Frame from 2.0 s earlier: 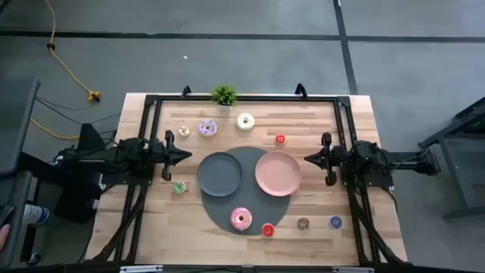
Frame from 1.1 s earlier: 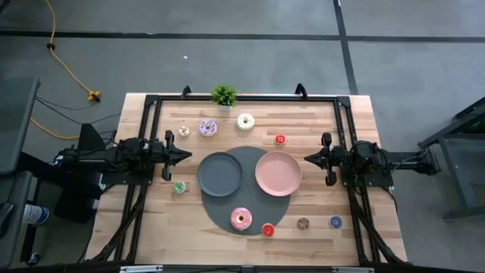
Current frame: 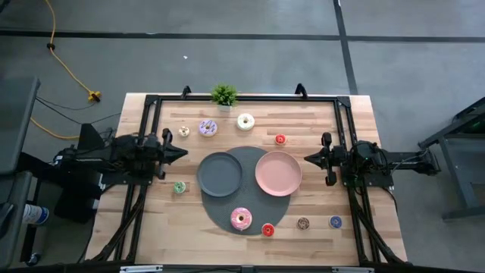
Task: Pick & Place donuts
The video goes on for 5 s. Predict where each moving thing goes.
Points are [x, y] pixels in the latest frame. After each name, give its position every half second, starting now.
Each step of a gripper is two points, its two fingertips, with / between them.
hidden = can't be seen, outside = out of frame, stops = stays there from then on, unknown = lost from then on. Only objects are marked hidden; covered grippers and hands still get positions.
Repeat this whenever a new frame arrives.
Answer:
robot's left gripper: [188, 152]/[188, 152] [175, 143]/[175, 143] [177, 125]/[177, 125] [177, 122]/[181, 131] [173, 146]/[176, 156] [170, 161]/[172, 170] [171, 171]/[174, 177] [172, 169]/[178, 174] [176, 173]/[180, 181] [178, 177]/[181, 184] [177, 177]/[179, 185]

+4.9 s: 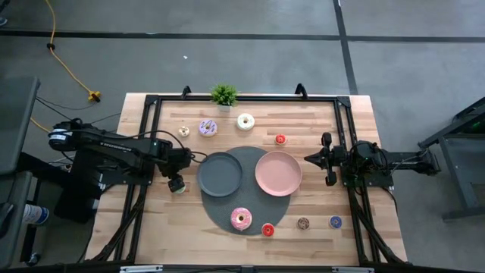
small green donut: [179, 187] [179, 187] [179, 187] [180, 187] [180, 185] [181, 186] [193, 182] [205, 178] hidden hidden hidden
robot's left gripper: [177, 177]/[180, 185] [177, 177]/[179, 185] [176, 177]/[179, 185] [176, 179]/[179, 186] [176, 180]/[178, 185] [180, 182]/[181, 185] [193, 178]/[194, 180] [205, 173]/[206, 175] [207, 174]/[208, 176] [205, 173]/[206, 179] [206, 167]/[207, 175]

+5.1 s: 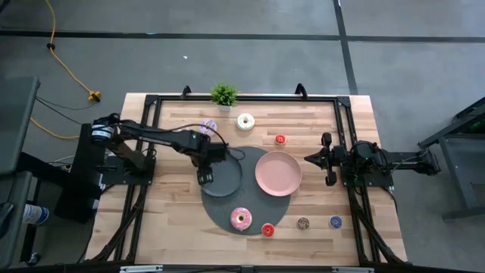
small white sprinkled donut: [183, 131] [183, 131] [183, 131] [183, 131] [183, 131] [184, 132] [184, 132] [185, 130] [189, 122] [198, 126] [206, 154]
robot's left gripper: [206, 161]/[207, 170] [195, 128]/[201, 135] [183, 119]/[190, 122] [176, 127]/[183, 130] [176, 126]/[183, 129] [177, 129]/[184, 132] [178, 129]/[183, 131] [181, 130]/[182, 131] [185, 122]/[186, 123] [193, 124]/[194, 125] [203, 153]/[204, 154]

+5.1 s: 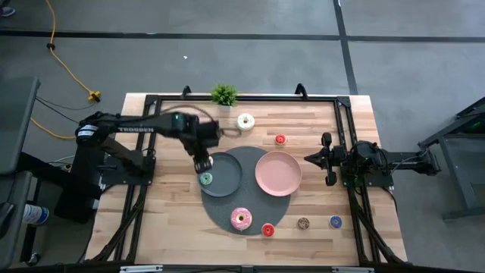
small white sprinkled donut: [208, 160] [215, 174] hidden hidden hidden hidden [215, 187] [215, 187] [215, 187] [215, 187] hidden
robot's left gripper: [205, 158]/[206, 160] [212, 168]/[213, 170] [213, 179]/[214, 181] [214, 183]/[215, 185] [211, 182]/[215, 186] [210, 180]/[214, 185] [229, 172]/[233, 177] [246, 170]/[249, 177] [259, 192]/[260, 200] [264, 214]/[263, 222] [266, 217]/[264, 225]

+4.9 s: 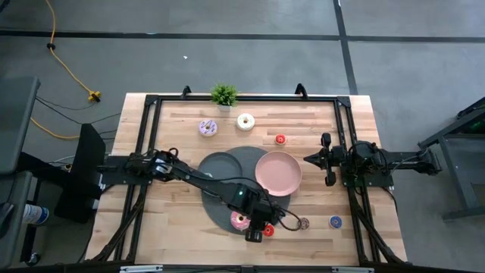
robot's left gripper: [265, 217]/[264, 225] [269, 217]/[267, 229] [269, 216]/[267, 231] [269, 216]/[267, 231] [268, 217]/[267, 229] [267, 221]/[267, 227] [268, 222]/[267, 227] [269, 212]/[269, 215] [255, 187]/[256, 191] [244, 162]/[245, 165] [223, 159]/[225, 161]

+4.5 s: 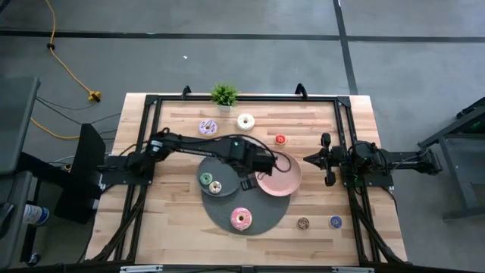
robot's left gripper: [244, 162]/[245, 165] [223, 159]/[225, 161] [216, 163]/[218, 165] [209, 165]/[211, 166] [208, 165]/[210, 166] [207, 163]/[213, 167] [210, 159]/[216, 163] [216, 157]/[221, 162] [210, 158]/[216, 163] [207, 157]/[216, 167] [210, 164]/[211, 165]

